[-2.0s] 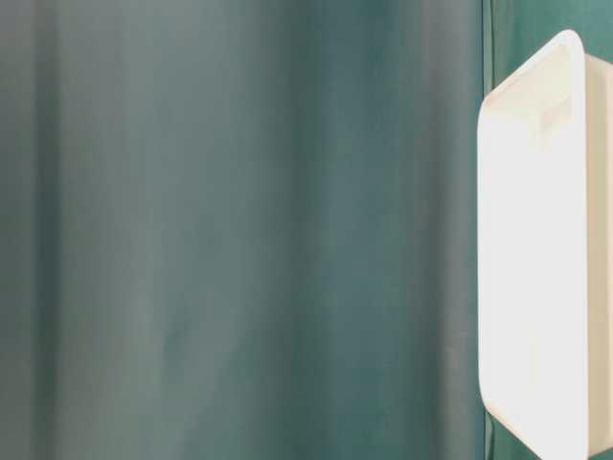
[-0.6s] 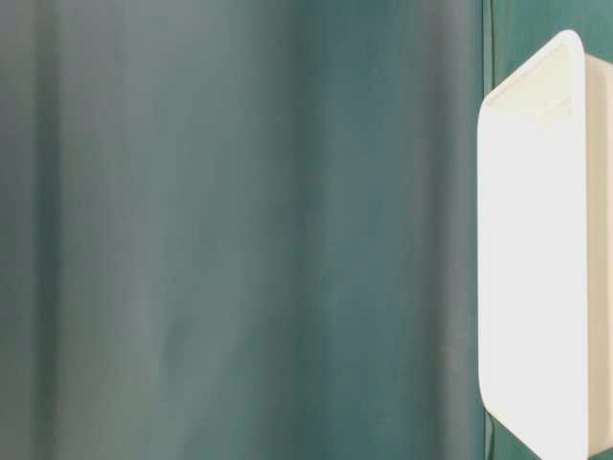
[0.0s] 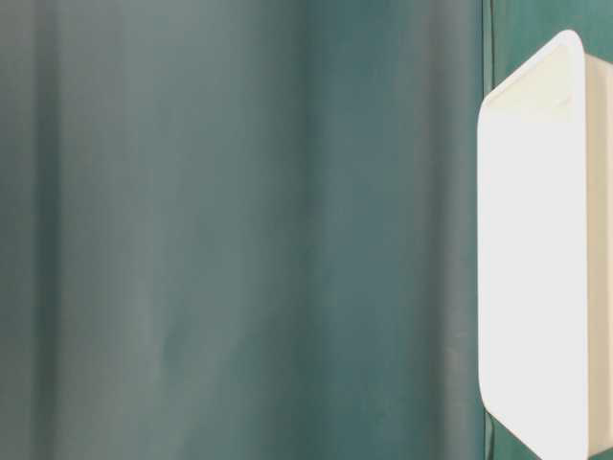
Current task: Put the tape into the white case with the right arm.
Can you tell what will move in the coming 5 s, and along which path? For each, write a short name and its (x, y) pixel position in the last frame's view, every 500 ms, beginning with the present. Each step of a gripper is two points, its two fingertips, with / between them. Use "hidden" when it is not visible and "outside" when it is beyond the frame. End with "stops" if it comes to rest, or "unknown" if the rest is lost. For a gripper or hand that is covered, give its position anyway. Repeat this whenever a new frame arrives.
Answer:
robot's right gripper: outside outside outside outside (551, 18)/(508, 74) outside/(591, 293) outside outside outside outside outside

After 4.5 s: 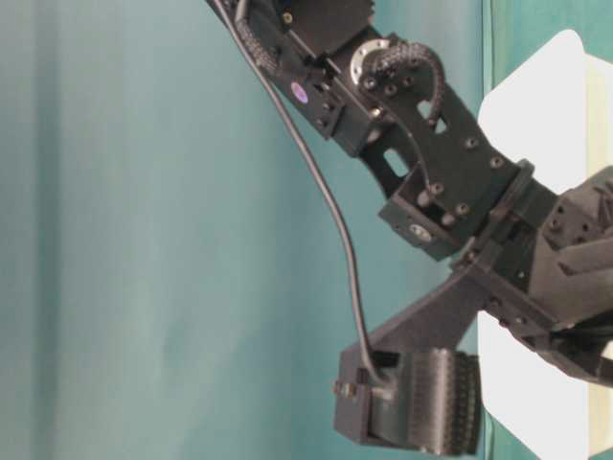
white tape roll: hidden hidden (610, 401) (548, 388) (471, 357) (463, 330) (497, 337) (531, 344) (543, 346) stops
robot's right gripper: outside outside outside (576, 400)/(566, 395) (480, 357)/(475, 352) (456, 340)/(452, 334) (475, 353)/(451, 322) (511, 310)/(483, 285) (492, 133)/(465, 128) outside outside

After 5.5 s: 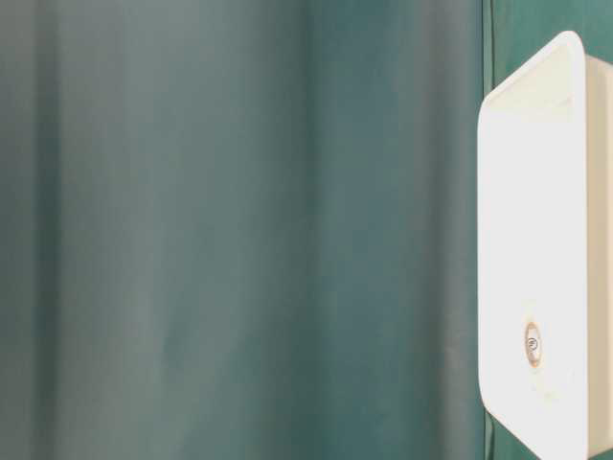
robot's right gripper: outside outside outside outside outside outside outside outside outside outside (521, 99)/(515, 102)

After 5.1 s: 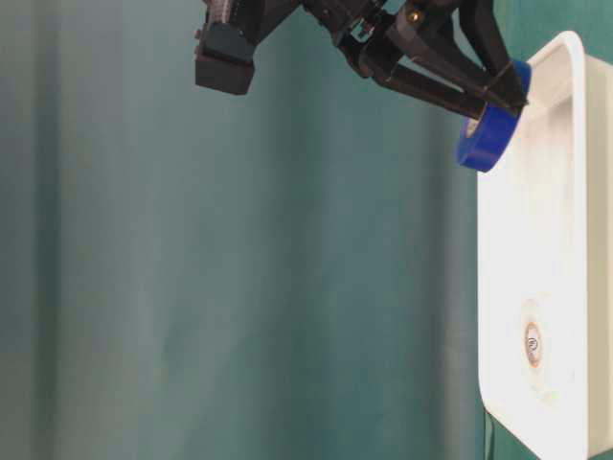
blue tape roll: (494, 116) (504, 115) (553, 181) (566, 200) (571, 208) stops
robot's right gripper: (514, 104)/(508, 105) (518, 106)/(513, 107) (536, 104)/(507, 110) (541, 12)/(511, 29) outside outside outside outside outside outside outside

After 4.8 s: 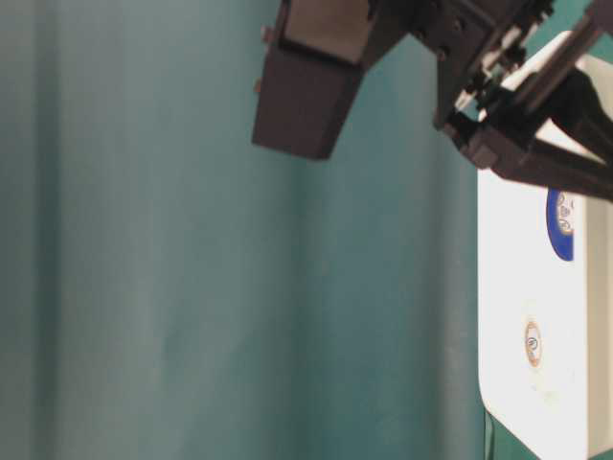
yellow tape roll: hidden hidden hidden hidden hidden hidden (550, 227) (512, 220) (474, 212) (527, 224) (540, 227)
robot's right gripper: outside outside outside outside outside outside (538, 223)/(530, 223) (472, 226)/(468, 223) (477, 221)/(473, 218) (483, 228)/(462, 211) (499, 174)/(476, 162)

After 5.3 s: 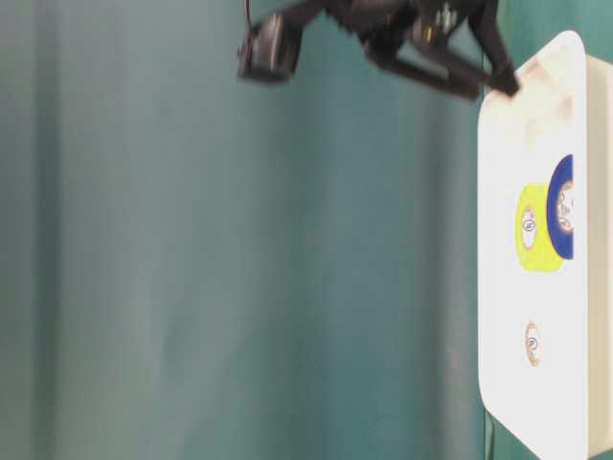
robot's right gripper: (507, 96)/(482, 91) outside outside outside outside outside outside outside outside outside outside

